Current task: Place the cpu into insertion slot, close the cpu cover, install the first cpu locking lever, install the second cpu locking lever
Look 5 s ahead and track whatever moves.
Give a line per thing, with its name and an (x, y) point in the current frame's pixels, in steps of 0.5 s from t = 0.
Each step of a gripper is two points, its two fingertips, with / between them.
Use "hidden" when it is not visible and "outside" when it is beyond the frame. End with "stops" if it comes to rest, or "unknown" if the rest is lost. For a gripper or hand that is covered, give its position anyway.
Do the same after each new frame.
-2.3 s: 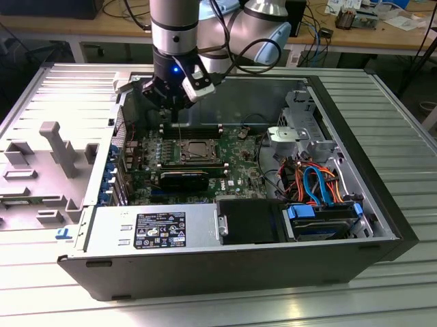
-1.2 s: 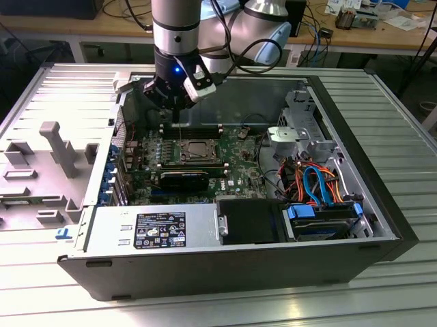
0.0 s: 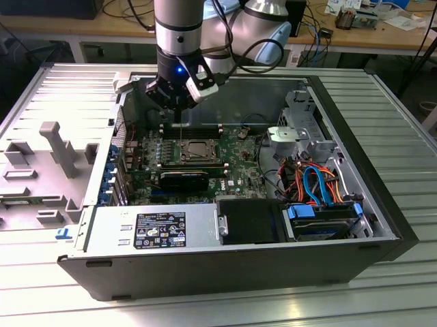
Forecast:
metal cpu locking lever: (181, 134) (181, 134) (188, 135) stops

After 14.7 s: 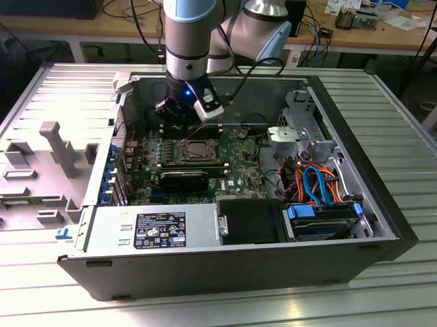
gripper: (184, 135)/(184, 135) (184, 136)/(184, 136) (184, 136)/(184, 136) (184, 135)/(184, 135) (184, 136)/(184, 136) (185, 137)/(184, 137) (187, 138)/(187, 138) (190, 139)/(190, 139) (193, 139)/(192, 139) (195, 140)/(195, 140) (198, 140)/(198, 140)

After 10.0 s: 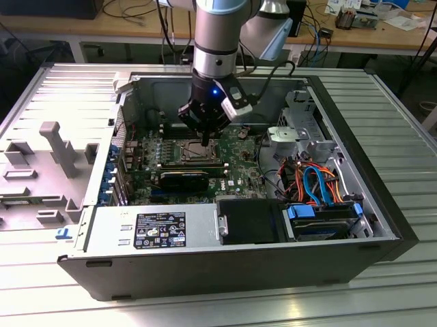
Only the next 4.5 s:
gripper: (205, 143)/(204, 143) (205, 143)/(204, 143) (205, 143)/(204, 143) (205, 143)/(204, 143) (205, 143)/(205, 143) (211, 144)/(211, 144) (212, 151)/(212, 151) (213, 156)/(212, 156) (212, 159)/(212, 159) (211, 161)/(211, 161)

